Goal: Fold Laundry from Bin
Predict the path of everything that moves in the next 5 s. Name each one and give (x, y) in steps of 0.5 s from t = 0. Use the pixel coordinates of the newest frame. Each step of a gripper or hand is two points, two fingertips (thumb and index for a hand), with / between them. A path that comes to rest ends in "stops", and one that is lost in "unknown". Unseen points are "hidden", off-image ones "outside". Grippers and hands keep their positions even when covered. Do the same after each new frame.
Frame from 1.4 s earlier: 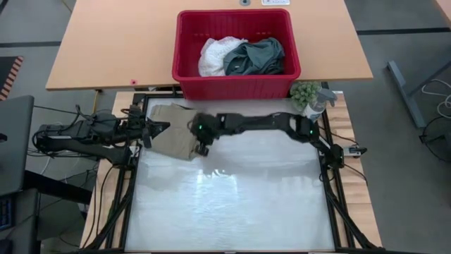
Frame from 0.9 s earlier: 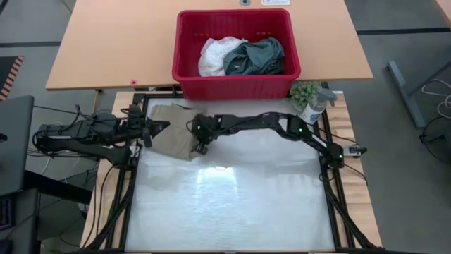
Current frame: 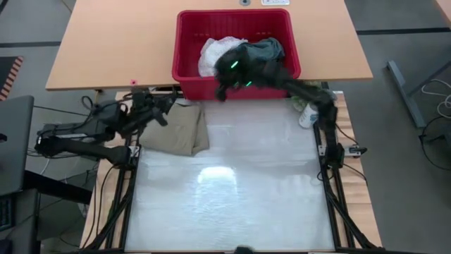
hand on the left: outside outside outside (213, 232)/(207, 225) (223, 216)/(217, 208) (228, 212)/(222, 204) (222, 215)/(218, 206) (219, 214)/(215, 205) (223, 212)/(217, 203) (227, 211)/(219, 202) (225, 209)/(218, 201)
robot's left gripper: (178, 92)/(178, 92) (209, 68)/(213, 73) (216, 32)/(221, 38) (228, 32)/(233, 36) (236, 44)/(241, 47) (231, 54)/(236, 58) (230, 64)/(233, 68) (229, 41)/(229, 41) (231, 38)/(232, 39) (232, 48)/(239, 55) (228, 58)/(235, 65)
robot's right gripper: (214, 76)/(214, 75) (250, 55)/(252, 52) (257, 49)/(260, 45) (265, 61)/(268, 58) (278, 65)/(281, 62) (278, 65)/(281, 61) (278, 65)/(280, 61) (278, 63)/(280, 59) (284, 56)/(287, 53) (287, 61)/(290, 58) (286, 62)/(289, 58)

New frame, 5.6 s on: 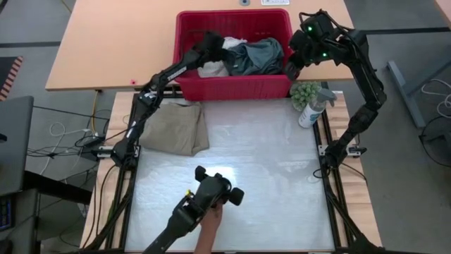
teal trousers: (254, 58) (245, 46) (225, 42) (206, 63) (203, 104) (201, 145) (206, 143) (209, 133) (209, 132) (215, 133) (217, 131)
hand on the left: (221, 202)/(214, 195) (206, 214)/(199, 207) (193, 227)/(186, 221) outside outside outside outside outside outside outside outside
robot's left gripper: (228, 51)/(228, 51) (221, 7)/(221, 7) outside outside (63, 111)/(63, 111) (133, 198)/(133, 198) (208, 152)/(208, 152) (193, 101)/(193, 101) (192, 94)/(196, 100) (192, 86)/(201, 96) (204, 87)/(213, 96)
robot's right gripper: (285, 62)/(288, 59) (291, 53)/(294, 50) (268, 57)/(270, 54) (269, 37)/(272, 35) (258, 43)/(260, 39) (255, 59)/(256, 55) (270, 120)/(268, 115) (239, 166)/(239, 159) (218, 174)/(220, 162) (211, 165)/(218, 147) (208, 154)/(216, 139)

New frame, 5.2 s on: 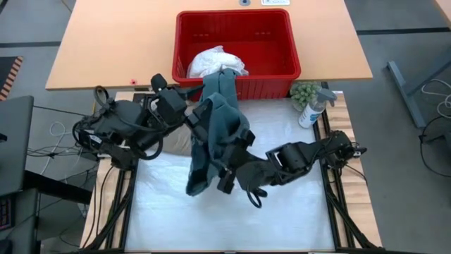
teal trousers: (218, 131) (222, 131) (223, 131) (226, 132) (231, 132) (235, 127) (237, 123) (236, 123) (237, 121) (239, 117) (240, 113)
robot's left gripper: (204, 83)/(213, 93) (209, 85)/(216, 94) (212, 90)/(219, 100) (205, 116)/(210, 131) (207, 148)/(208, 163) (224, 169)/(221, 180) (248, 179)/(242, 187) (258, 177)/(250, 179) (264, 166)/(259, 168) (245, 157)/(245, 157) (211, 133)/(211, 133)
robot's right gripper: (209, 160)/(217, 144) (215, 148)/(226, 133) (222, 133)/(223, 132) (245, 130)/(245, 130) (248, 114)/(249, 114) (255, 89)/(256, 89) (246, 87)/(247, 87) (246, 88)/(247, 87) (246, 90)/(247, 89) (263, 83)/(264, 83) (284, 75)/(284, 75)

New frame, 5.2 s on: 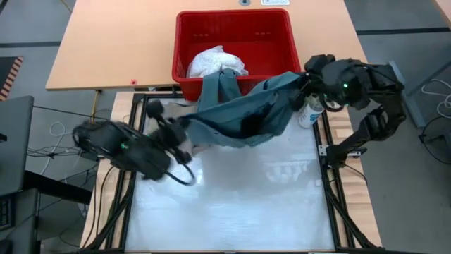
teal trousers: (241, 111) (234, 138) (226, 164) (219, 190) (211, 226) (223, 145) (222, 128) (216, 145) (219, 150) (235, 164) (247, 166)
robot's left gripper: (192, 118)/(192, 118) (164, 116)/(164, 116) (71, 219)/(71, 219) outside outside (157, 73)/(157, 73) (170, 66)/(170, 66) (172, 88)/(172, 88) (178, 117)/(178, 117) (233, 150)/(233, 150) (263, 110)/(263, 110)
robot's right gripper: (287, 76)/(287, 75) (292, 101)/(292, 100) (313, 209)/(312, 208) outside outside (293, 96)/(294, 95) (274, 73)/(275, 73) (238, 94)/(238, 93) (239, 101)/(239, 101) (267, 114)/(267, 113) (286, 77)/(287, 77)

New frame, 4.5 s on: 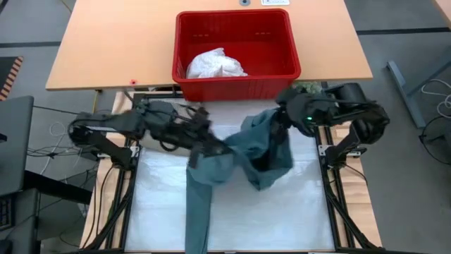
teal trousers: (235, 164) (247, 166) (247, 165) (228, 160) (215, 155) (209, 151) stops
robot's left gripper: (233, 150)/(233, 150) (263, 110)/(263, 110) (253, 100)/(253, 100) (183, 105)/(183, 105) (164, 150)/(164, 150) (151, 173)/(152, 173) (152, 176)/(152, 177) (156, 169)/(160, 174) (176, 168)/(177, 180) (183, 175)/(181, 187) (174, 174)/(174, 177)
robot's right gripper: (267, 114)/(267, 113) (286, 77)/(287, 77) (259, 92)/(260, 91) (222, 100)/(222, 100) (186, 99)/(187, 99) (183, 81)/(185, 78) (184, 87)/(187, 79) (189, 94)/(192, 85) (188, 90)/(192, 82) stops

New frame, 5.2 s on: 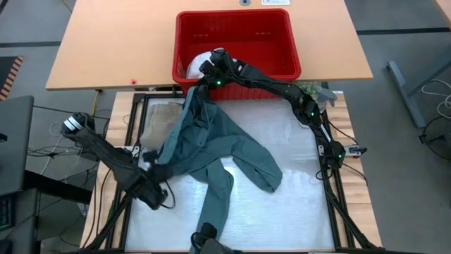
teal trousers: (211, 150) (210, 154) (209, 155) (209, 155) (209, 155) (209, 155) (208, 156) (207, 159) (206, 160) stops
robot's left gripper: (167, 170)/(167, 170) (143, 164)/(143, 164) (144, 170)/(144, 170) (147, 175)/(147, 175) (150, 177)/(150, 177) (152, 179)/(152, 179) (158, 187)/(158, 187) (166, 191)/(166, 191) (150, 175)/(151, 175) (131, 176)/(131, 176) (126, 178)/(126, 178)
robot's right gripper: (191, 90)/(195, 83) (197, 87)/(200, 84) (211, 124)/(210, 115) (191, 125)/(193, 115) (189, 133)/(192, 123) (195, 129)/(197, 124) (178, 106)/(178, 106) (166, 102)/(167, 100) (169, 114)/(173, 107) (176, 119)/(179, 112) (207, 136)/(209, 126)

